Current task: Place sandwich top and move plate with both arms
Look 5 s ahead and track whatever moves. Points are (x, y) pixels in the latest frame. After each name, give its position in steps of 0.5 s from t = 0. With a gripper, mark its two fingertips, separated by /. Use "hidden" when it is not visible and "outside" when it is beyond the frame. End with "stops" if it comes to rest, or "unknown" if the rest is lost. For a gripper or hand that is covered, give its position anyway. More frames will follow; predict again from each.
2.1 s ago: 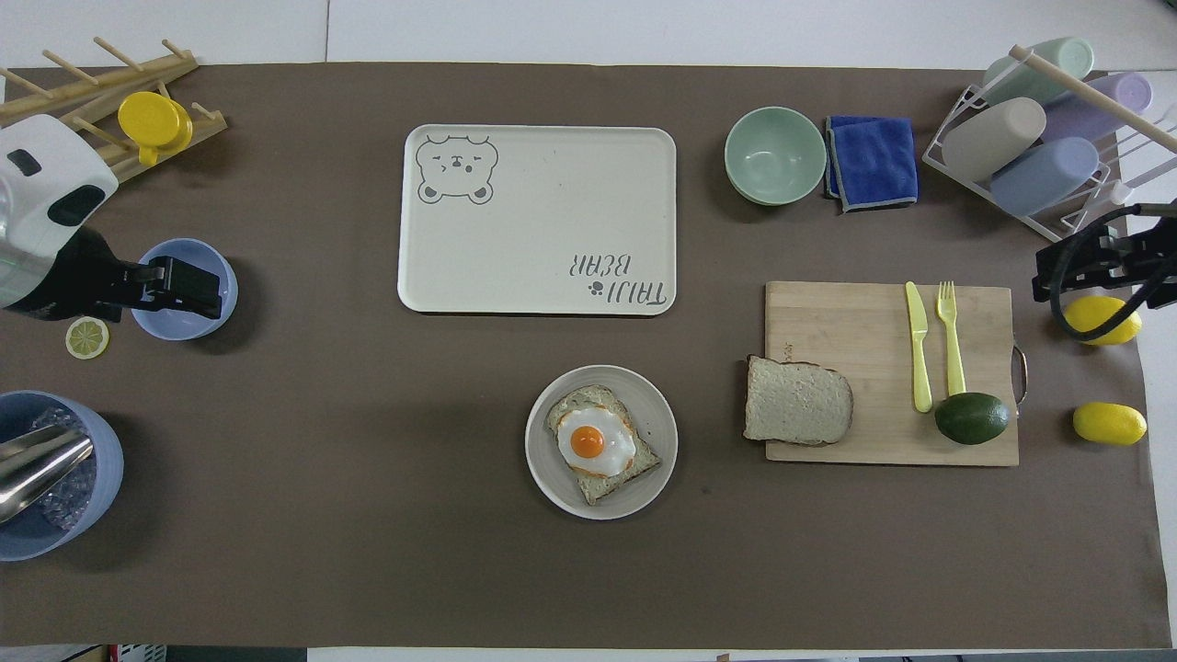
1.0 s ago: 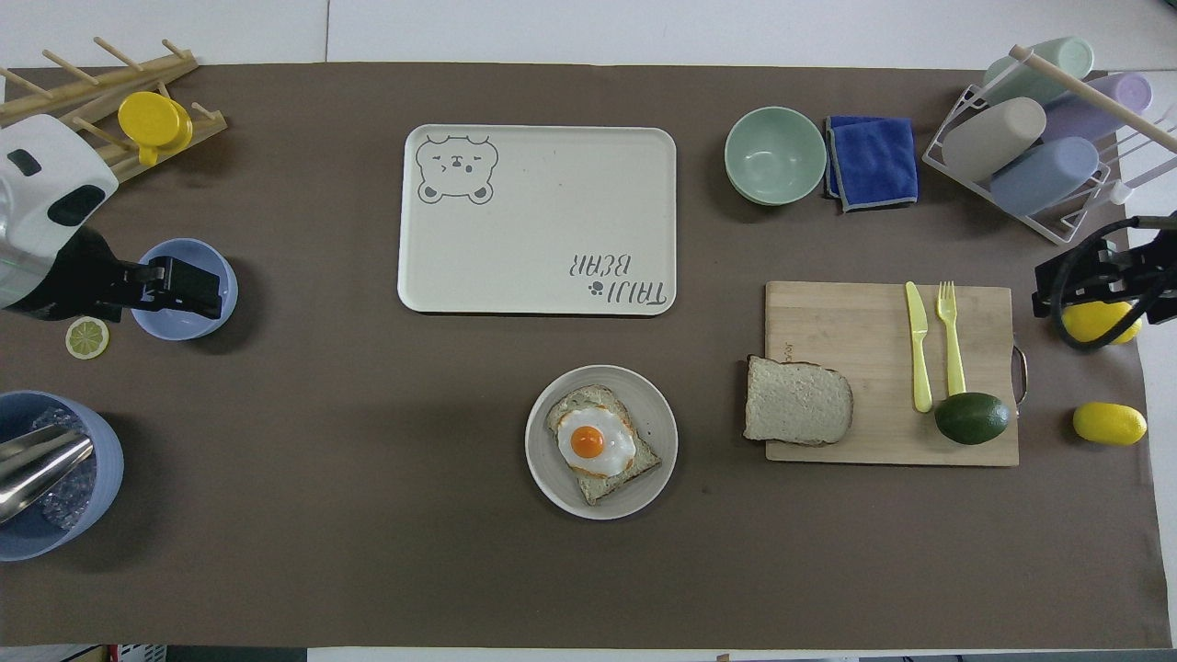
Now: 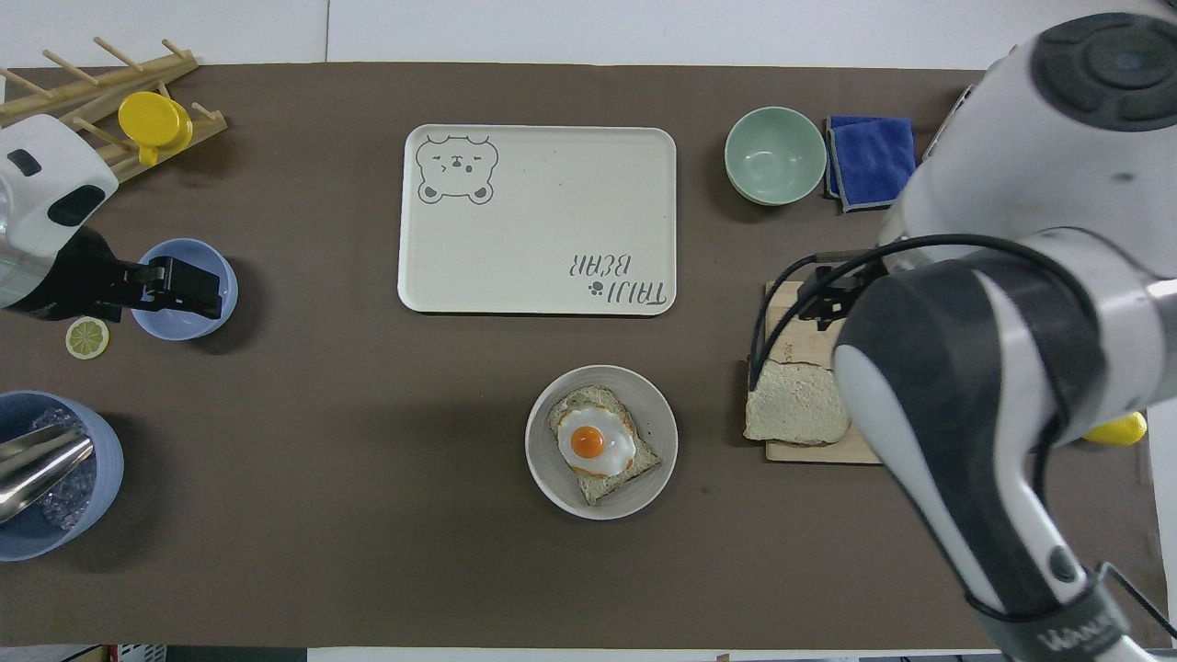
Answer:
plain bread slice: (796, 401) (796, 401) (796, 401) (796, 401) (797, 401) (792, 401) (679, 397) (639, 412) (605, 426) stops
robot's right gripper: (833, 330)/(745, 331) (783, 360)/(712, 365) (788, 395)/(728, 400) (795, 400)/(739, 407) (791, 406)/(746, 412) (758, 409)/(746, 411) (659, 413)/(654, 415) (586, 440)/(580, 441) (572, 446)/(566, 447) (609, 403)/(562, 405) (792, 324)/(705, 311)

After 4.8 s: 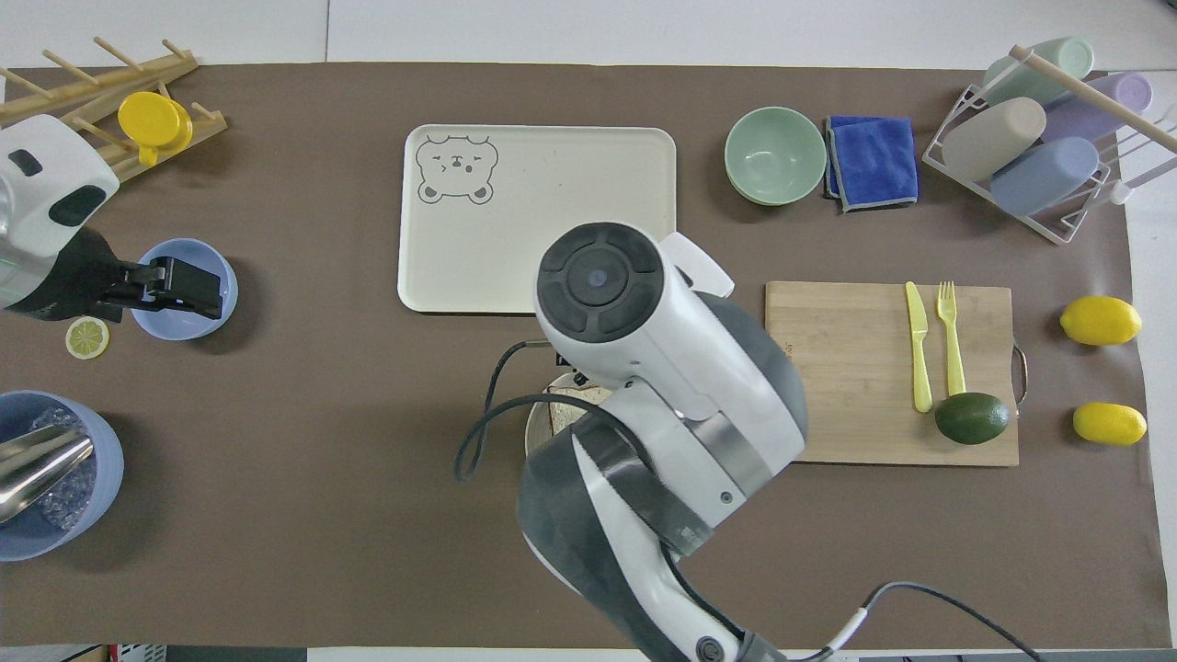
plain bread slice: (605, 427) (605, 427) (605, 427) (605, 427) (605, 427) (605, 427) (605, 427) (604, 421) (594, 386) (580, 342) (519, 222)
round plate with egg toast: (601, 441) (601, 441) (601, 441) (601, 441) (601, 441) (601, 441) (601, 441) (600, 436) (591, 408) (578, 366) (523, 249)
robot's left gripper: (213, 305)/(117, 309) (301, 381)/(212, 372) (418, 468)/(339, 461) (521, 464)/(453, 463) (541, 452)/(483, 458) (544, 448)/(500, 456) (547, 448)/(514, 454) (534, 449)/(531, 450) (528, 436)/(525, 436) (489, 368)/(486, 369) (440, 262)/(437, 264)
robot's right gripper: (727, 350)/(642, 343) (938, 307)/(841, 293) (1107, 310)/(999, 296) (1130, 333)/(1023, 320) (1146, 346)/(1038, 334) (1164, 328)/(1058, 324) (1159, 331)/(1058, 322) outside/(1083, 323) (1175, 329)/(1075, 322) outside/(1081, 322) outside/(1085, 321)

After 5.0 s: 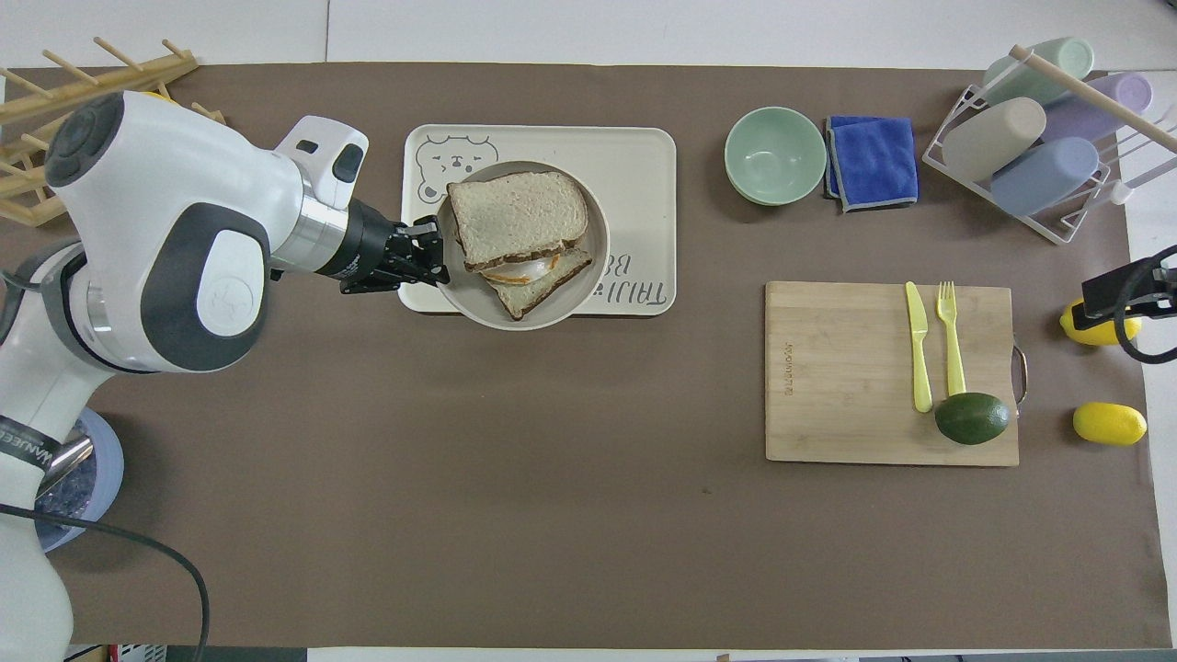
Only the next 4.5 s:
plain bread slice: (517, 217) (518, 159) (536, 181) stops
round plate with egg toast: (520, 245) (521, 182) (537, 203) stops
robot's left gripper: (439, 259)/(437, 261) (450, 203)/(448, 205) (469, 218)/(466, 219) (471, 221)/(462, 225) (426, 183)/(370, 204) (293, 182)/(214, 206) (169, 256)/(69, 281) (188, 345)/(85, 360) (182, 332)/(79, 349) (189, 329)/(86, 344)

